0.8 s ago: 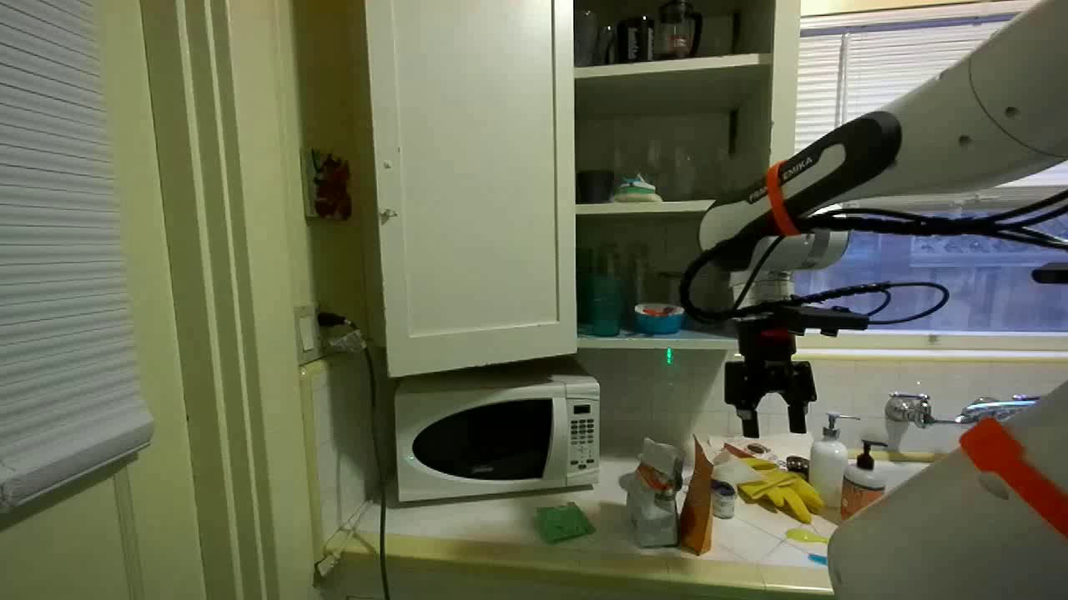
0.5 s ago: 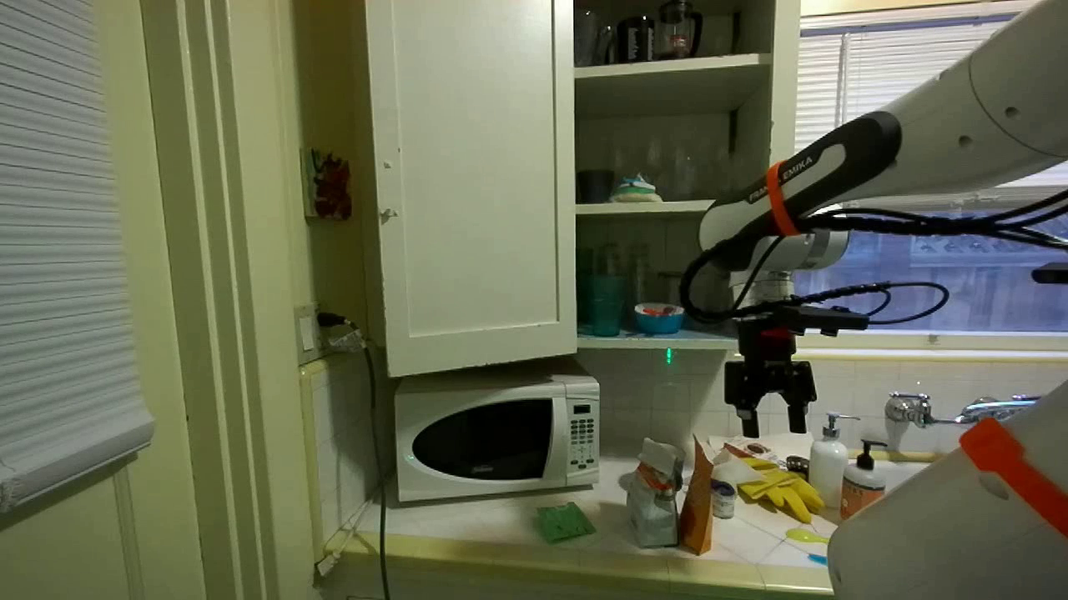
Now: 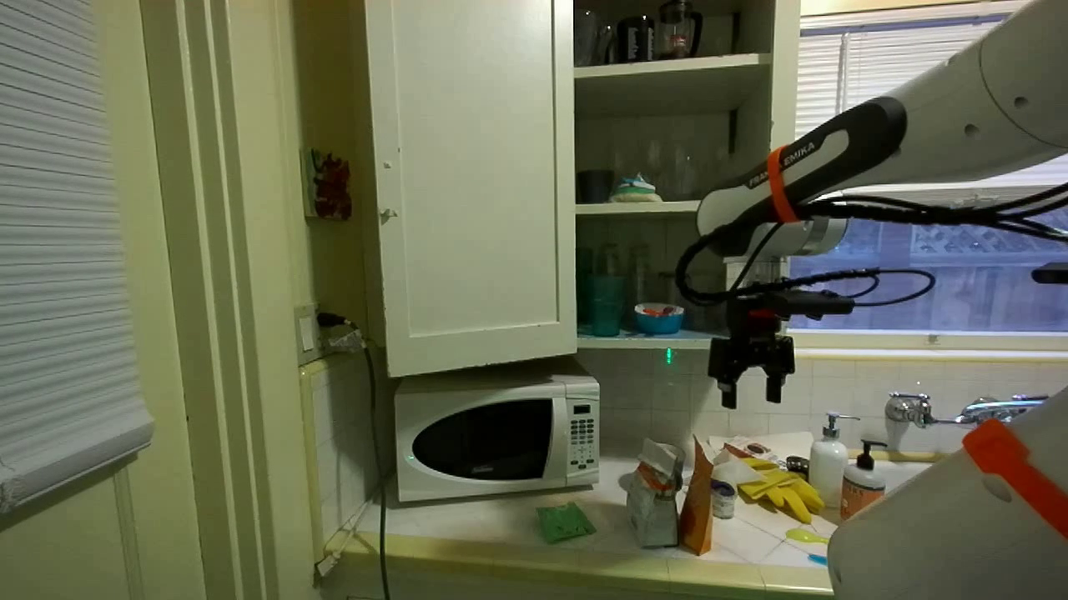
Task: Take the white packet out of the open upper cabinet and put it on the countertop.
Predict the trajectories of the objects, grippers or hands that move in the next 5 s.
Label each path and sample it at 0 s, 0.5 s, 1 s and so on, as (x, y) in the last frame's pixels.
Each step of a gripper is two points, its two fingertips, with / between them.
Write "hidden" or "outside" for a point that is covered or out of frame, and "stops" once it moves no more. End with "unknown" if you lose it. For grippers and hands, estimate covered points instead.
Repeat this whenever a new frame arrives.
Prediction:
white packet: (636, 190) (636, 190) (636, 190) (636, 190) (636, 190) (636, 190) (635, 190) (635, 190) (634, 190) (630, 179) (653, 161)
gripper: (774, 403)/(733, 409) (718, 271)/(681, 279) (707, 147)/(665, 153) (711, 125)/(669, 132) (682, 144)/(644, 150) (671, 154)/(633, 155) (670, 185)/(633, 185) (664, 196)/(628, 198) (650, 198)/(630, 200) (636, 184)/(629, 185) (661, 153)/(653, 155)

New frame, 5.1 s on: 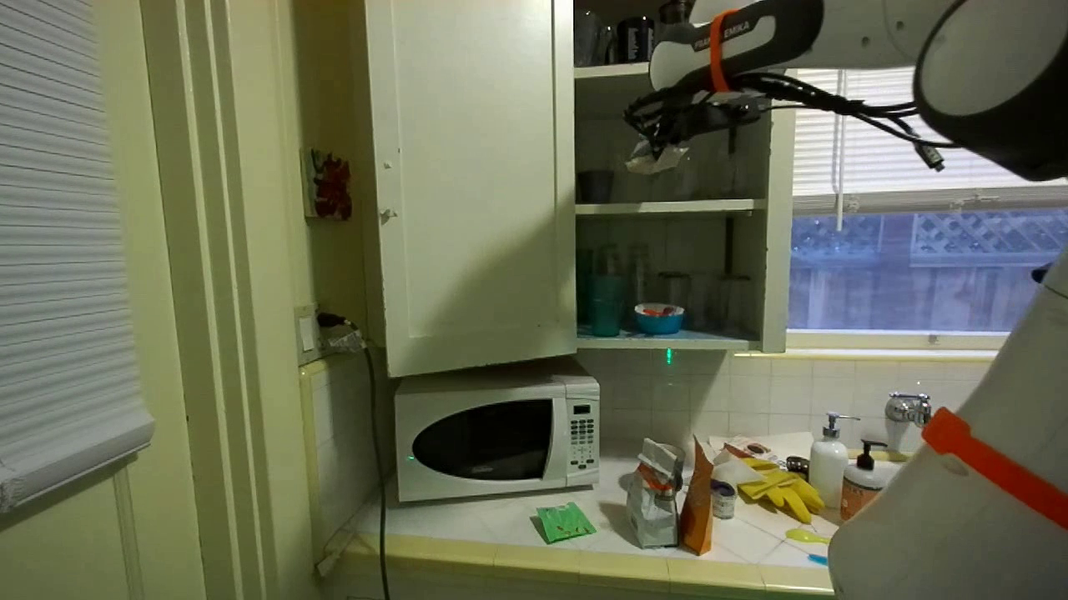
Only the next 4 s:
white packet: (656, 158) (675, 206) (695, 254) (714, 302) (734, 363) (754, 423) (766, 467) (740, 467) (721, 467)
orange pouch: (698, 500) (698, 500) (698, 500) (699, 501) (722, 513) (744, 526) (763, 533) stops
gripper: (666, 155)/(658, 157) (663, 205)/(654, 206) (710, 282)/(701, 283) (724, 298)/(714, 298) (726, 396)/(716, 397) (746, 448)/(736, 449) (782, 464)/(771, 465) (761, 444)/(751, 446) (721, 460)/(711, 463)

